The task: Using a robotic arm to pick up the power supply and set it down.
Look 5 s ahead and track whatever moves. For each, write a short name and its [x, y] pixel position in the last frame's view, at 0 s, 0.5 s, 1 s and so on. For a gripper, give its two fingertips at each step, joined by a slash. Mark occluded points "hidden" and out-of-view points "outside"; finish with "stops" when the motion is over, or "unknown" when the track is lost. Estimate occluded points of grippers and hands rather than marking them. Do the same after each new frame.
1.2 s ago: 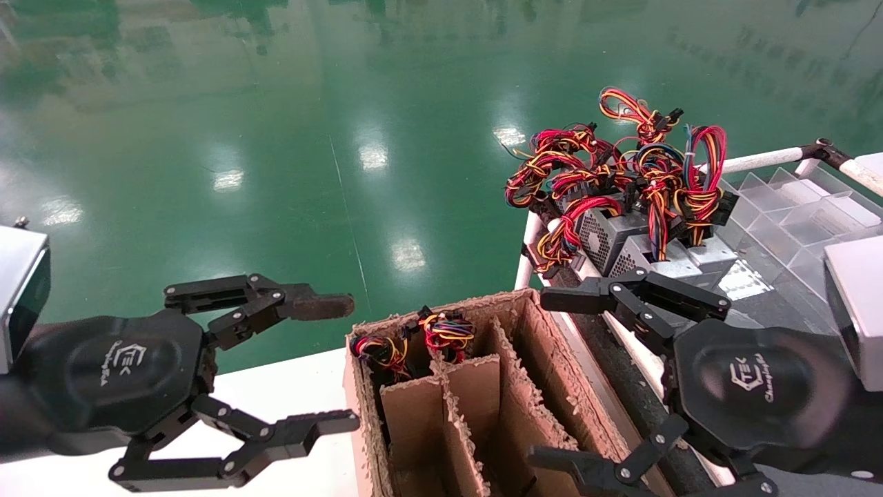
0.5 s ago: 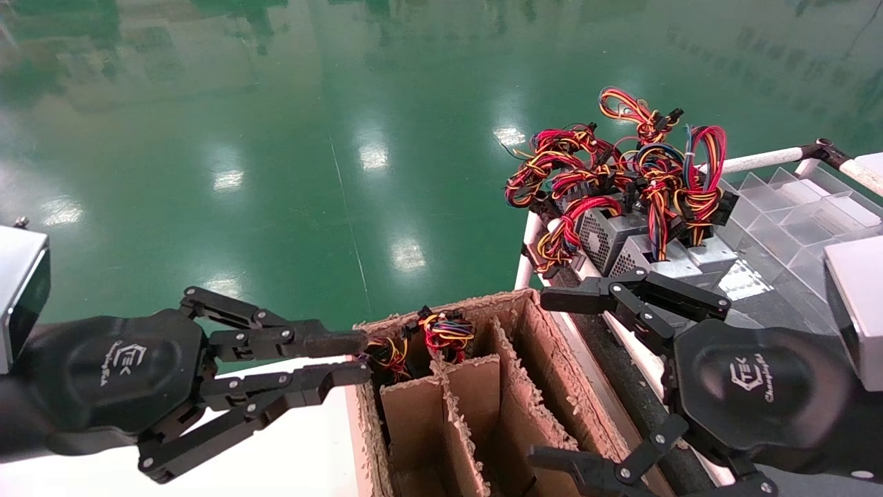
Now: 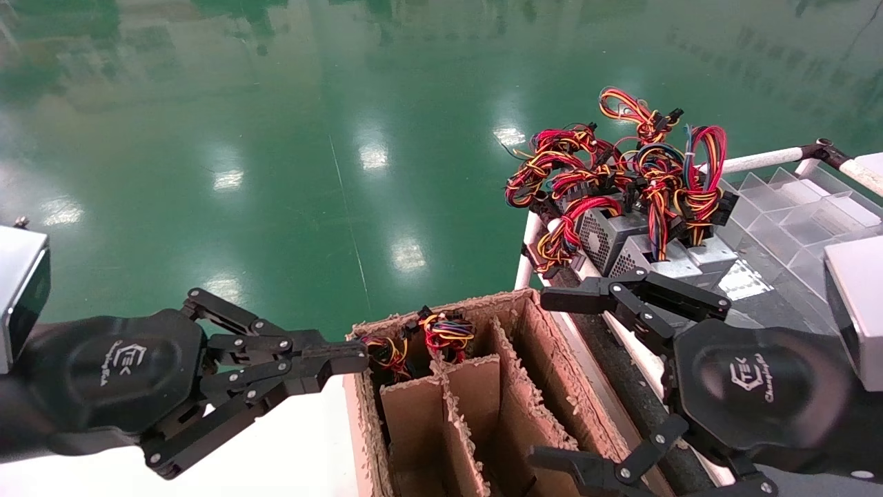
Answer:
gray power supply with bundled cables: [457, 374] [457, 374] [457, 374] [457, 374] [457, 374] [456, 374] [454, 374] [458, 358] [501, 267] [694, 110] [788, 154]
robot's left gripper: [217, 364]/[218, 354] [216, 367]/[219, 350] [207, 391]/[217, 330] [181, 429]/[205, 305] [166, 446]/[197, 296] stops
robot's right gripper: [483, 410]/[501, 288] [483, 398]/[503, 284] [474, 343]/[501, 273] [440, 343]/[466, 287] [421, 347]/[442, 297] [424, 338]/[435, 307] [426, 322]/[430, 312] [432, 281]/[434, 277] [498, 137]/[501, 131] outside outside

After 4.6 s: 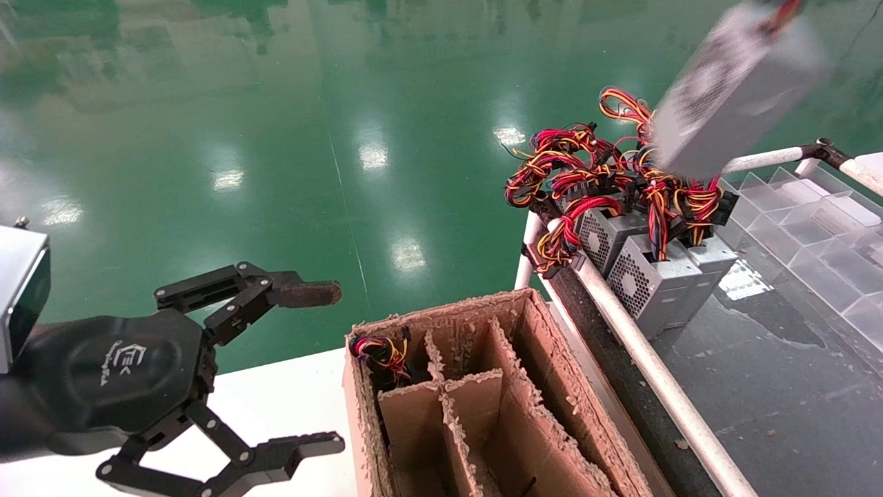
gray power supply with bundled cables: [740, 76] [801, 173] [807, 233] [750, 234] [730, 236] stops
robot's right gripper: outside outside [863, 92]/[870, 88] [771, 114]/[776, 111] [738, 126]/[743, 122] [742, 132]/[756, 121] [778, 84]/[823, 53] [739, 84]/[804, 29] [662, 126]/[716, 61] [580, 208]/[617, 133] [502, 355]/[523, 249]

